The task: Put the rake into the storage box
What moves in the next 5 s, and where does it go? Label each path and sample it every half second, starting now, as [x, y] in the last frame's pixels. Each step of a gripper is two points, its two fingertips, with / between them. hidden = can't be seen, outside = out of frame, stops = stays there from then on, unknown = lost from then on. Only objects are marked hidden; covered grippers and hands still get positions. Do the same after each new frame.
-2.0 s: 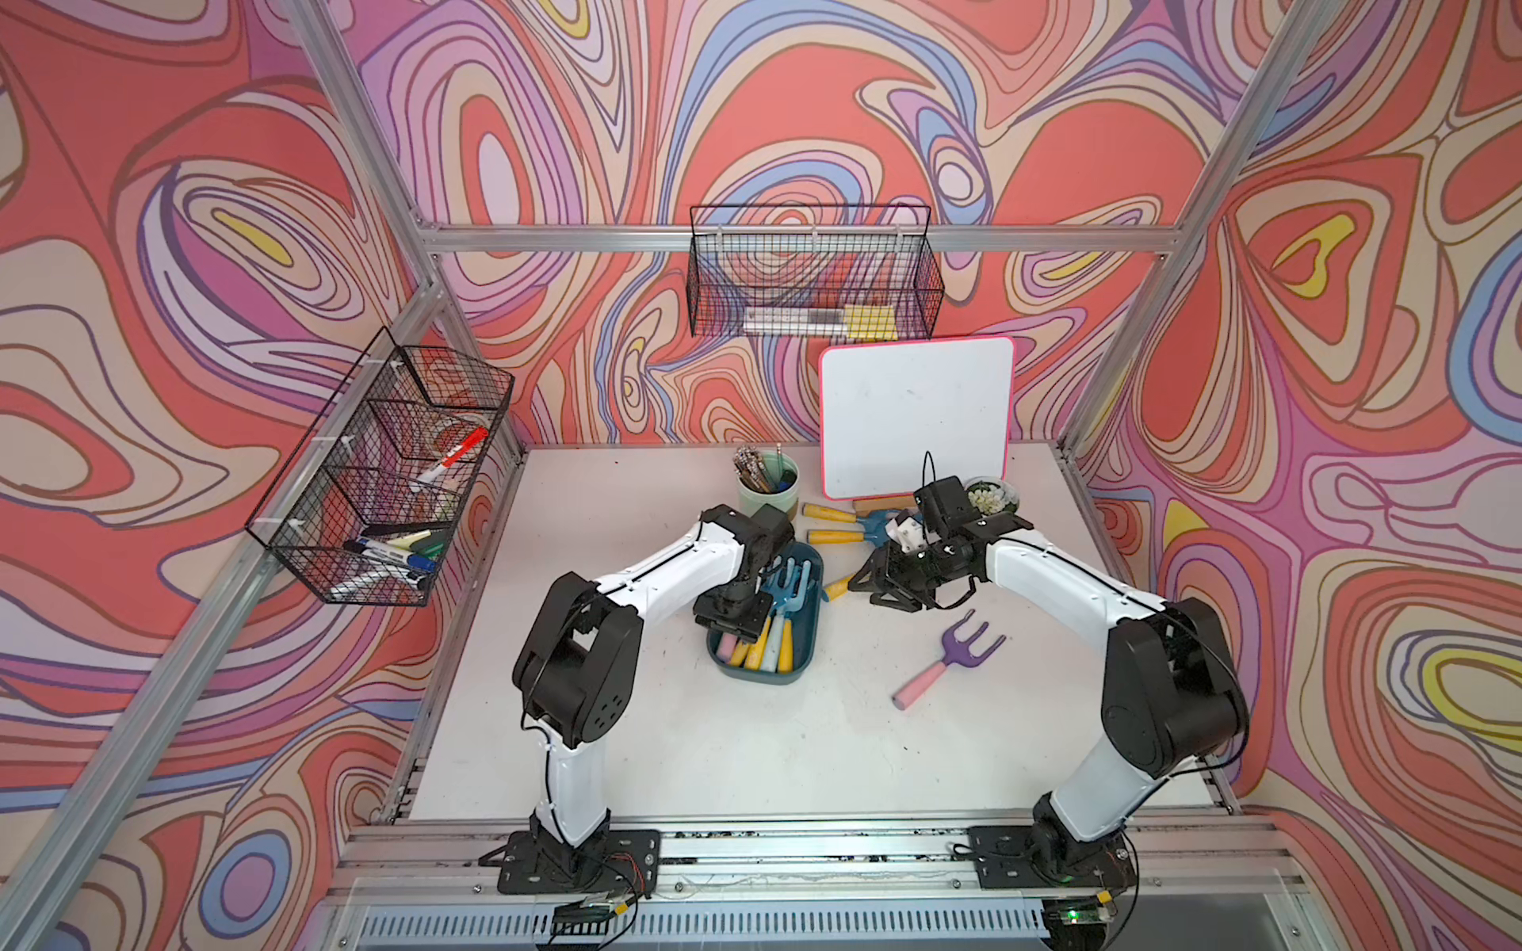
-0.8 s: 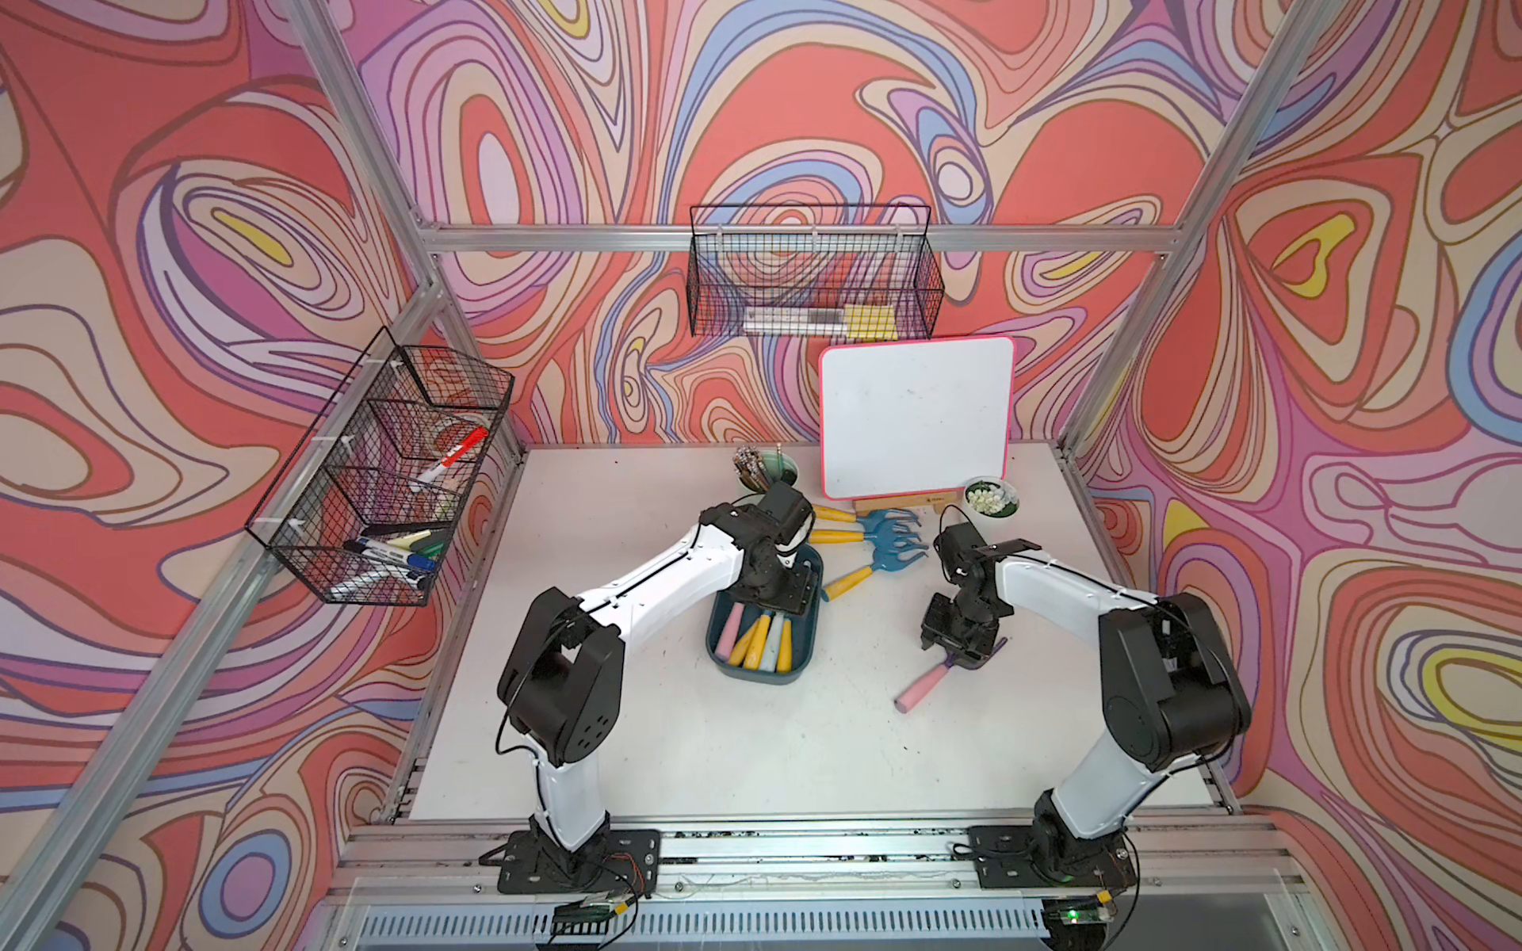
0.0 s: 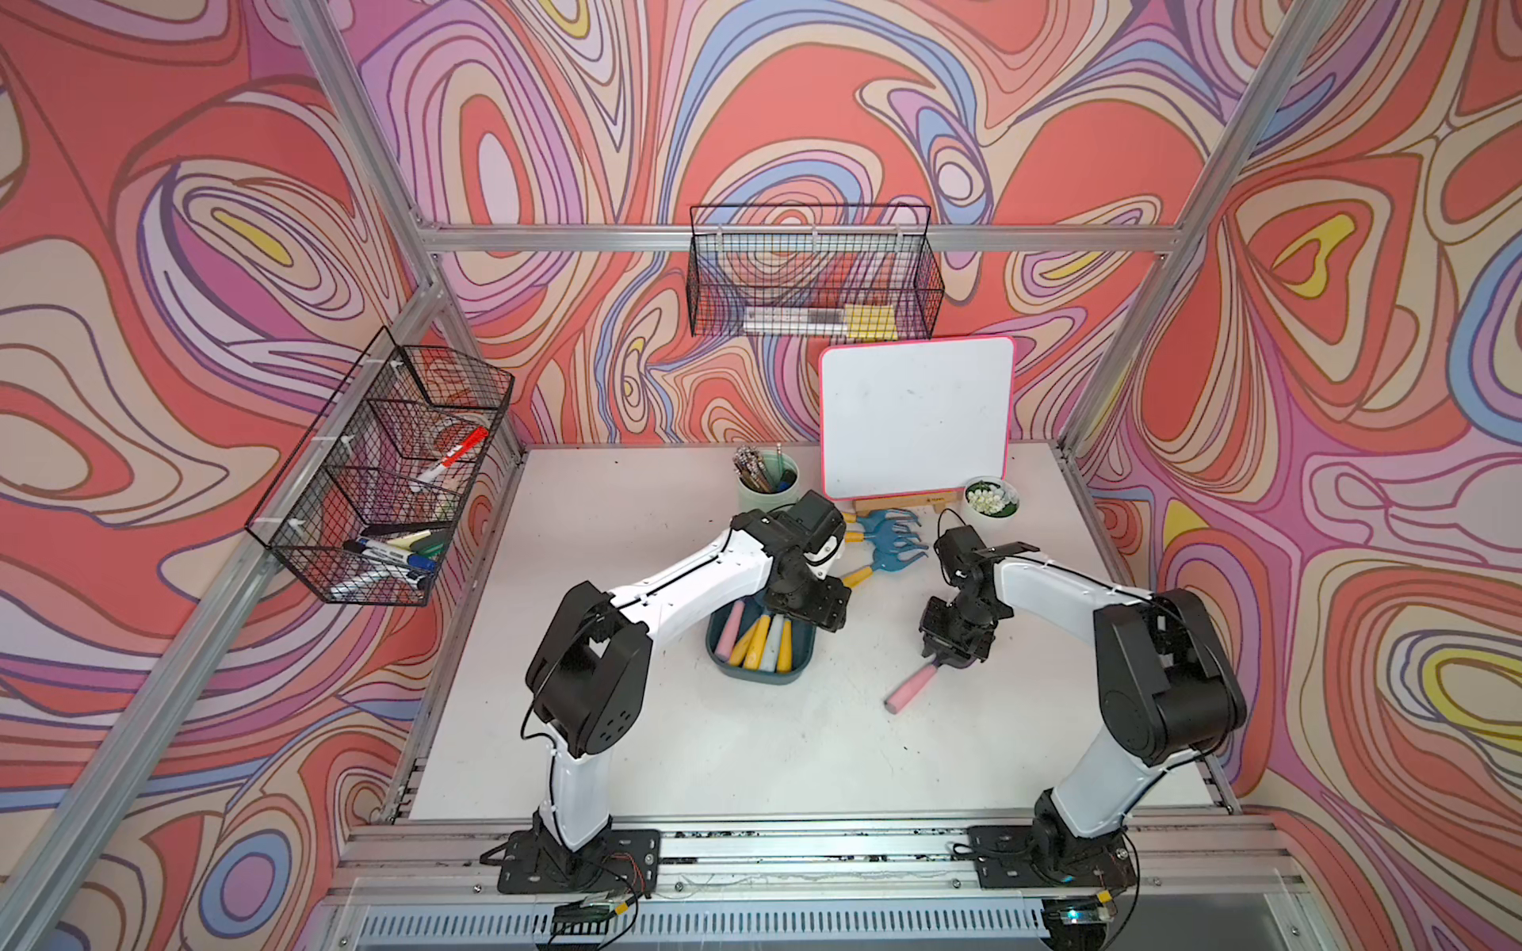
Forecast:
purple rake with pink handle: [937, 661] [940, 669] [929, 667] [919, 665] [918, 666] [908, 656] [891, 631] [881, 612] [875, 598] [850, 589] [799, 591]
robot's left gripper: [805, 612]/[843, 624] [810, 606]/[848, 619] [814, 608]/[854, 622] [817, 613]/[857, 628] [817, 611]/[857, 626] [818, 606]/[858, 622] [827, 616]/[866, 634] [838, 626]/[875, 642] [863, 632]/[871, 634] [830, 626]/[843, 631] [787, 608]/[801, 614]
robot's right gripper: [926, 655]/[938, 661] [922, 658]/[946, 669] [924, 661]/[929, 664] [907, 645]/[927, 656] [909, 638]/[932, 649] [903, 663]/[914, 668] [888, 636]/[896, 640] [869, 606]/[876, 611] [870, 596]/[876, 601] [868, 561]/[889, 577] [875, 553]/[895, 568]

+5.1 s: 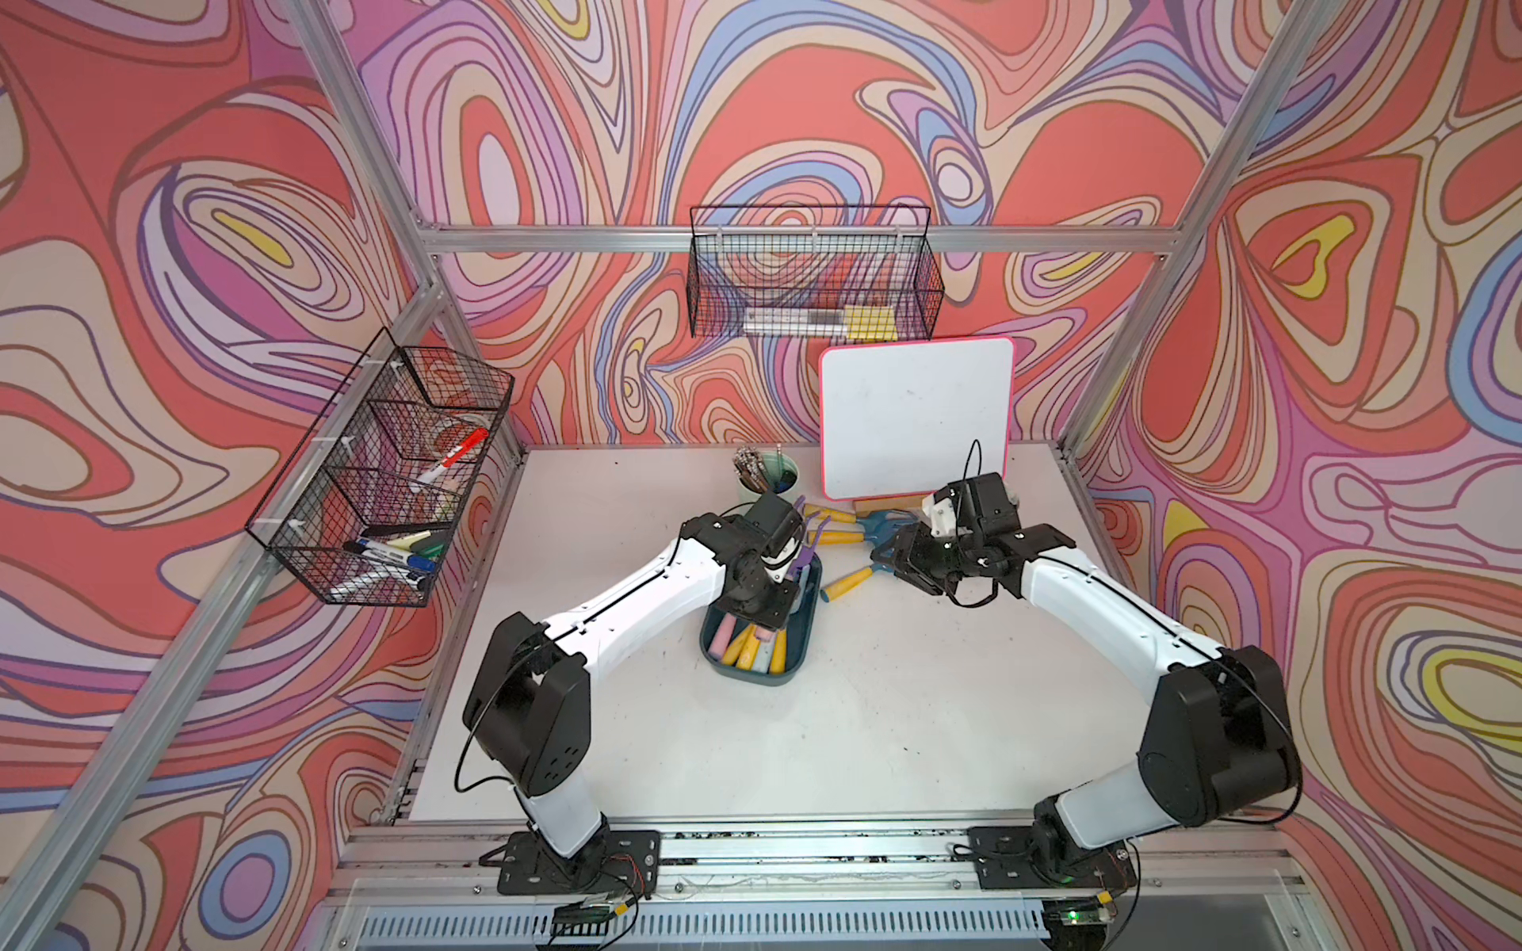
purple rake with pink handle: [782, 594] [754, 611] [745, 615] [736, 618] stops
blue rake with yellow handle: [875, 568] [875, 568] [875, 568] [875, 568] [875, 568] [875, 568] [874, 568] [871, 568] [885, 585] [904, 616] [880, 588]
robot's left gripper: [768, 614]/[782, 619] [742, 637]/[755, 641] [734, 635]/[747, 638] [726, 637]/[740, 640] [714, 637]/[728, 641] [708, 638]/[741, 647] [710, 565]/[747, 576] [716, 576]/[752, 585] [716, 576]/[753, 585] [732, 576]/[768, 583] [775, 595]/[813, 602]
robot's right gripper: [874, 556]/[894, 571] [874, 561]/[895, 576] [876, 568]/[896, 583] [876, 569]/[897, 584] [874, 575]/[896, 590] [877, 582]/[898, 598] [873, 574]/[895, 590] [865, 557]/[889, 571] [879, 577]/[891, 583] [901, 620]/[909, 623] [878, 578]/[885, 582]

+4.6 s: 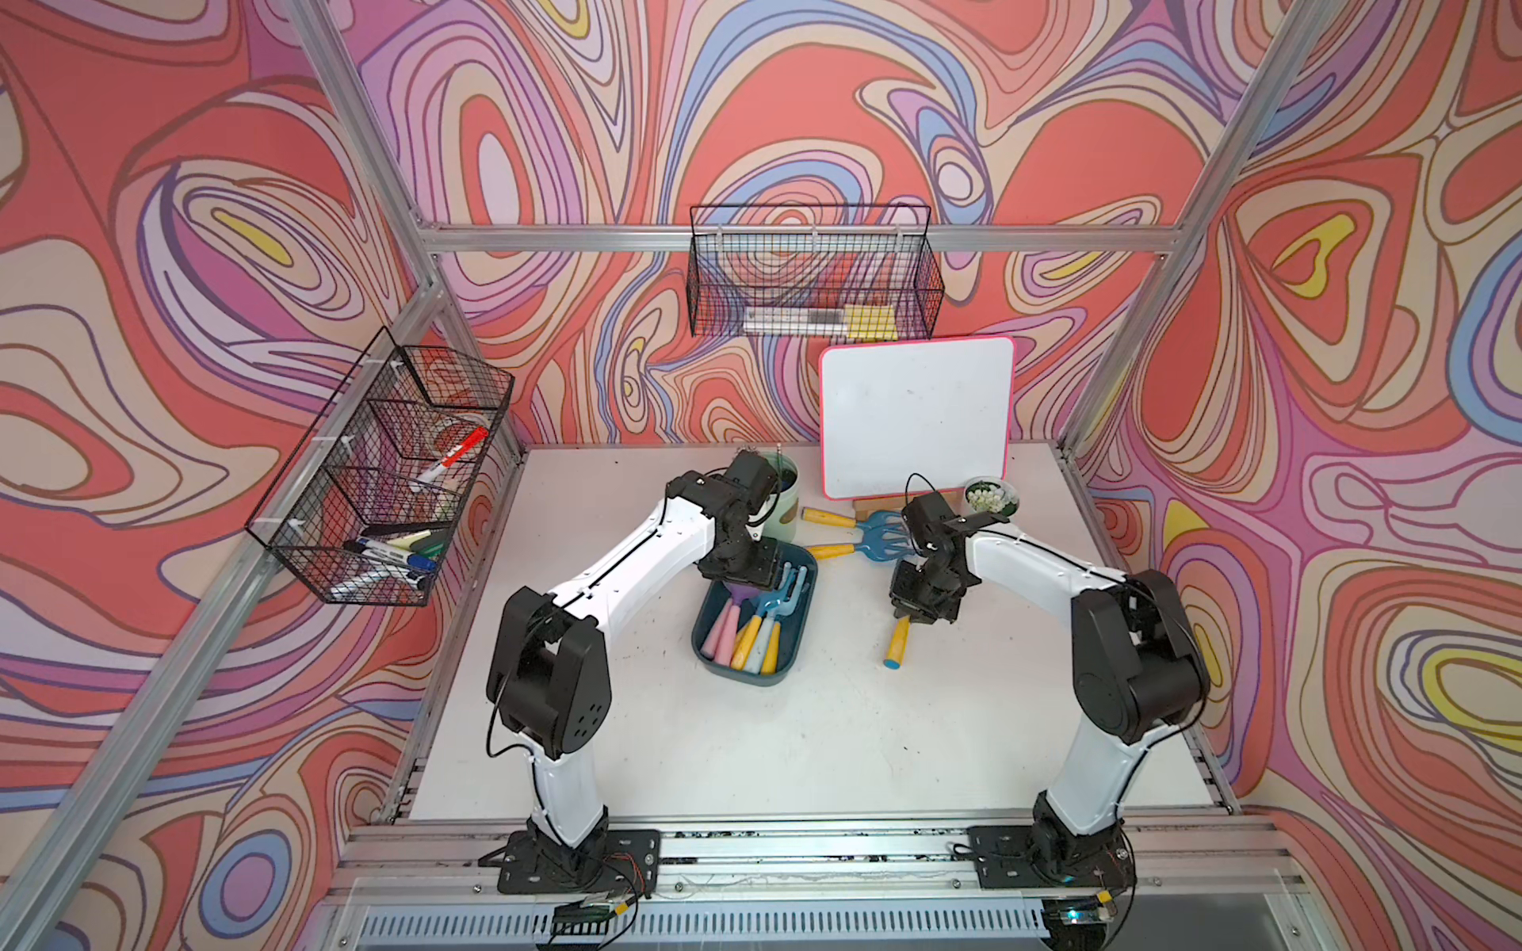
blue rake with yellow handle: [906, 621] [876, 583] [846, 568] [832, 561] [814, 571] [795, 590] [774, 608] [764, 617] stops
robot's left gripper: [735, 576]/[772, 582] [783, 595]/[820, 602] [819, 579]/[854, 588] [811, 580]/[840, 590] [805, 600]/[818, 605] [763, 629]/[777, 634] [750, 648]/[763, 651] [740, 651]/[765, 655] [728, 582]/[766, 588] stops
robot's right gripper: [901, 615]/[908, 618] [874, 575]/[880, 579] [831, 558]/[837, 562] [826, 549]/[833, 553] [816, 556]/[829, 564] [843, 543]/[866, 560] [848, 548]/[870, 566] [851, 547]/[873, 565] [862, 557]/[886, 575] [898, 546]/[916, 568] [898, 553]/[903, 560]

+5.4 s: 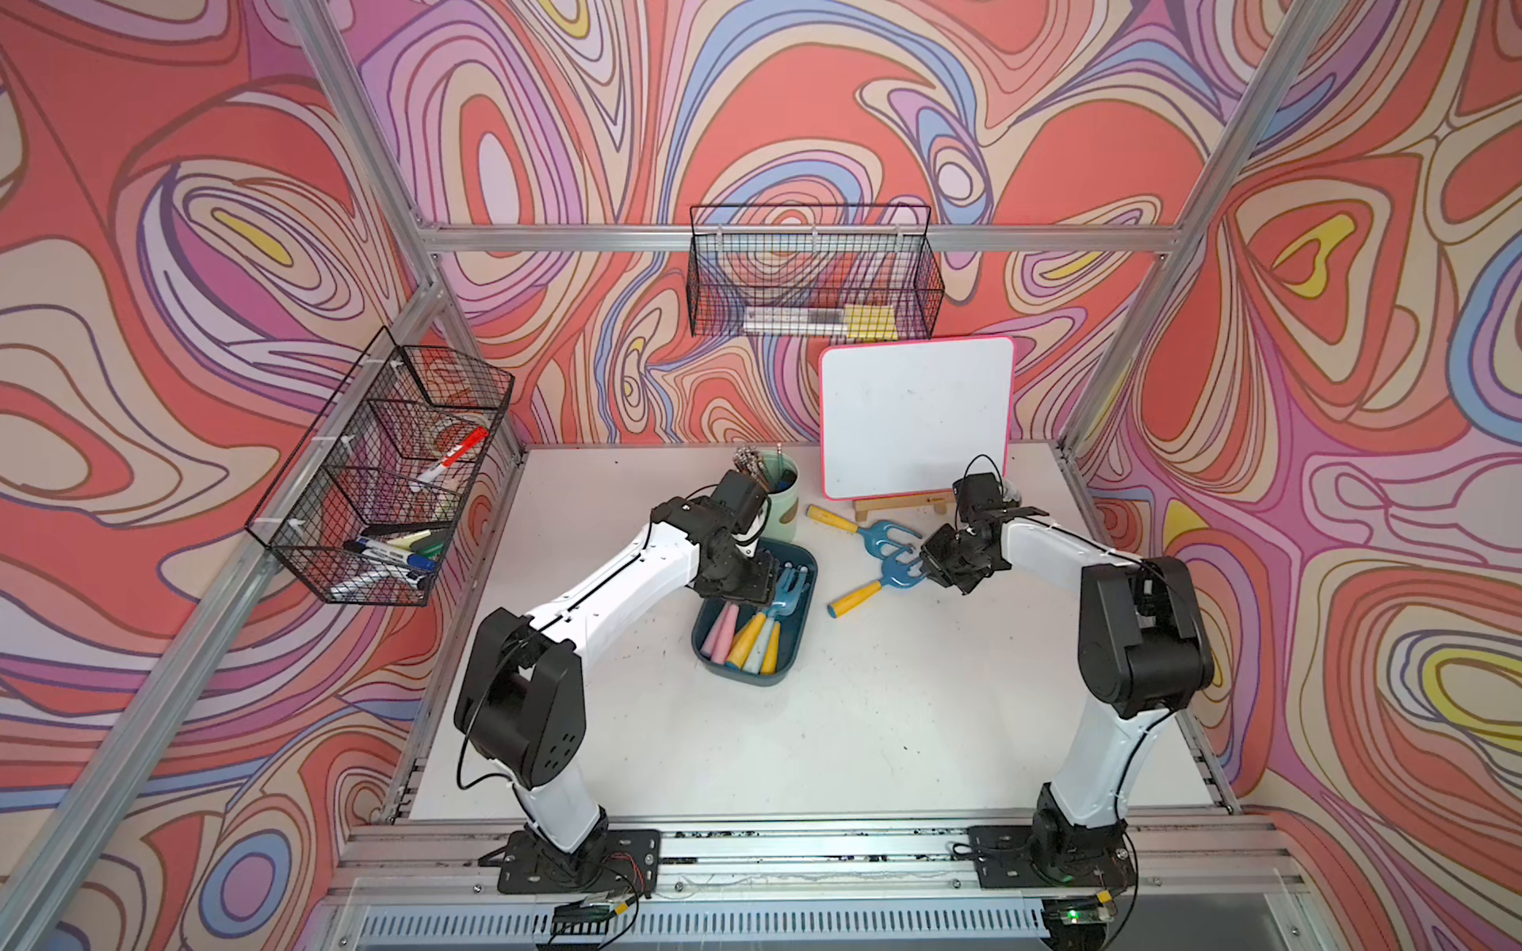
blue rake with yellow handle: [875, 585] [887, 593] [889, 598] [889, 599] [890, 599] [892, 604] [890, 620] [874, 594] [812, 605] [768, 613] [766, 616]
robot's left gripper: [735, 592]/[773, 596] [797, 585]/[832, 597] [833, 583]/[866, 604] [845, 582]/[871, 610] [849, 597]/[871, 623] [853, 614]/[865, 628] [857, 643]/[865, 652] [835, 614]/[846, 623] [754, 622]/[767, 627] [748, 641]/[762, 645] [734, 638]/[768, 644]
robot's right gripper: [924, 570]/[929, 575] [931, 584]/[938, 590] [923, 594]/[946, 612] [919, 595]/[941, 614] [921, 599]/[943, 618] [924, 603]/[945, 622] [926, 601]/[946, 621] [930, 565]/[948, 585] [925, 573]/[942, 593] stops

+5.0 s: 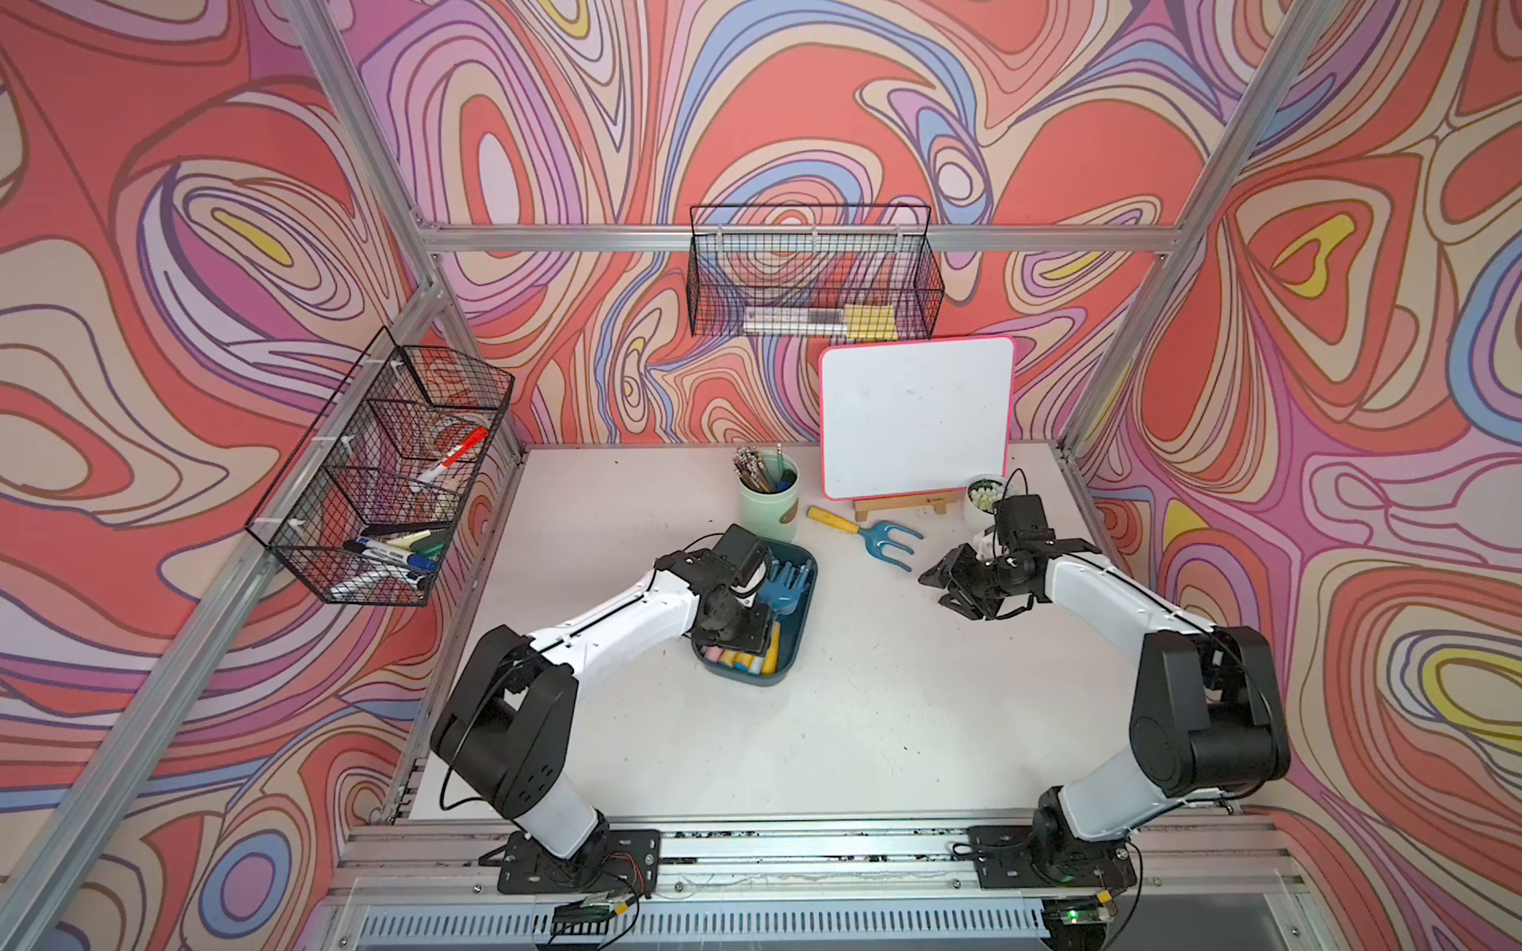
blue rake with yellow handle: [866, 535] [866, 535] [866, 535] [857, 536] [850, 559] [854, 559] [874, 584] [908, 630] stops
robot's left gripper: [734, 638]/[768, 644] [728, 569]/[767, 573] [730, 576]/[768, 579] [729, 569]/[765, 571] [733, 566]/[767, 568] [730, 580]/[764, 581] [718, 588]/[753, 588] [733, 578]/[767, 578] [782, 563]/[815, 569] [836, 559]/[869, 572] [856, 555]/[885, 570]
robot's right gripper: [923, 581]/[941, 600] [916, 552]/[933, 571] [901, 526]/[917, 544] [877, 533]/[893, 549] [882, 563]/[903, 575] [863, 545]/[877, 553] [833, 532]/[845, 540] [893, 605]/[909, 613] [919, 586]/[932, 592] [965, 686]/[965, 687] [971, 693]/[971, 694]

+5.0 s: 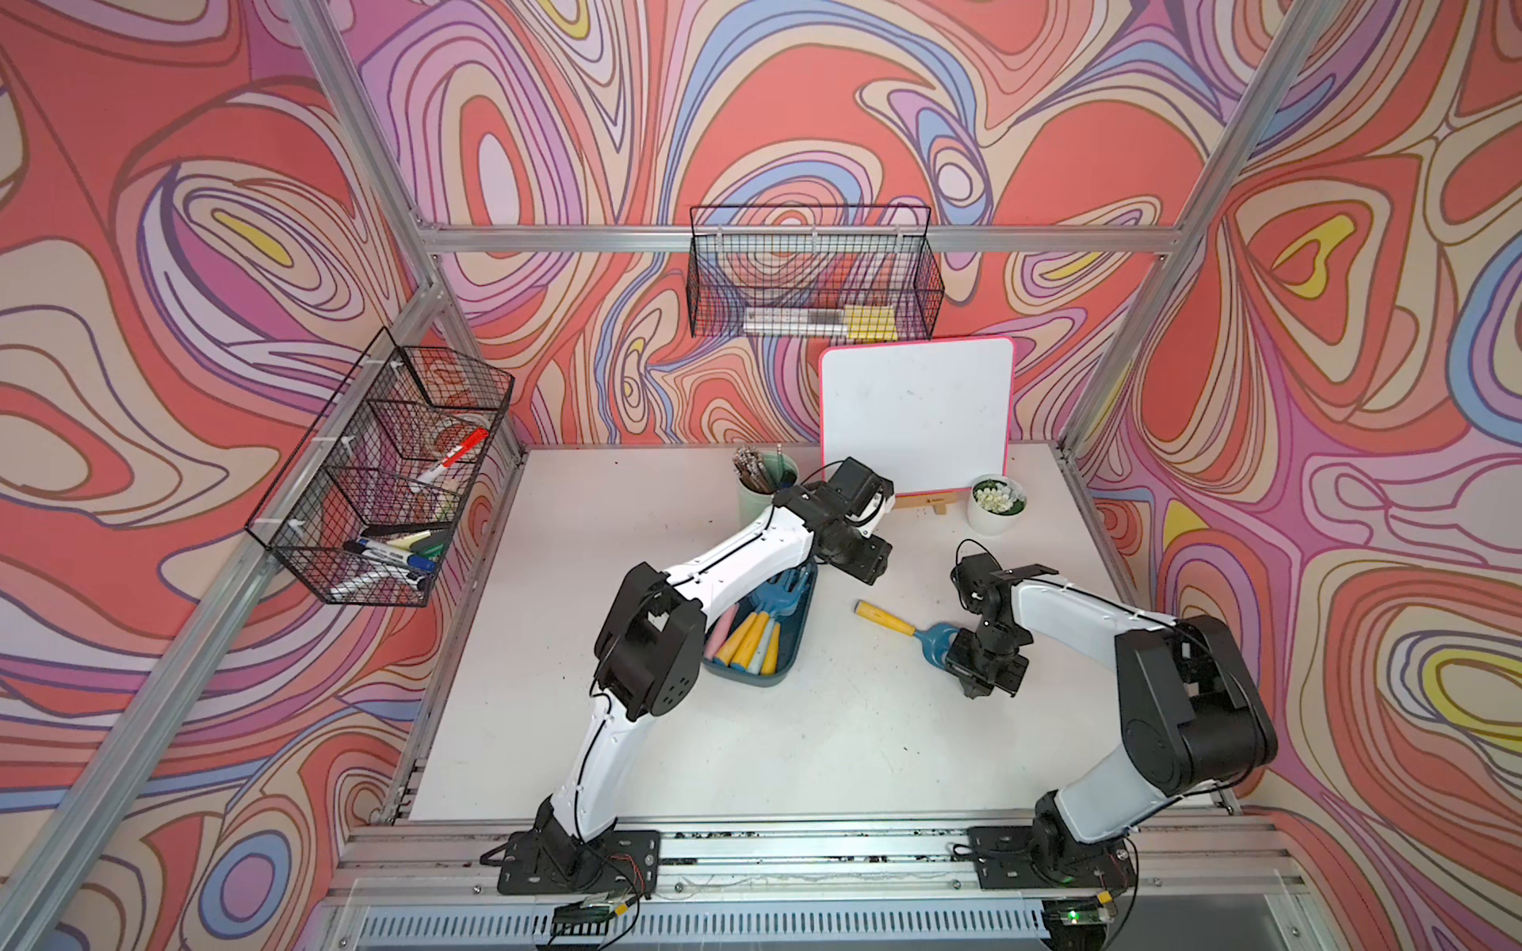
blue rake with yellow handle: [918, 637] [913, 606] [901, 586] [899, 584] [899, 587] [895, 583] [891, 578] [887, 573] [884, 566] [881, 562] [866, 560]
robot's left gripper: [856, 555]/[885, 570] [860, 582]/[887, 596] [852, 610]/[878, 624] [864, 601]/[890, 617] [841, 594]/[869, 616] [822, 560]/[855, 581] [827, 576]/[857, 604] [846, 585]/[877, 618] [847, 587]/[871, 612] [853, 587]/[863, 597] [835, 583]/[859, 606]
robot's right gripper: [971, 694]/[971, 694] [944, 608]/[945, 609] [918, 565]/[919, 566] [917, 596]/[928, 603] [897, 587]/[914, 601] [880, 588]/[895, 596] [881, 593]/[888, 597] [864, 582]/[872, 587] [861, 570]/[869, 575] stops

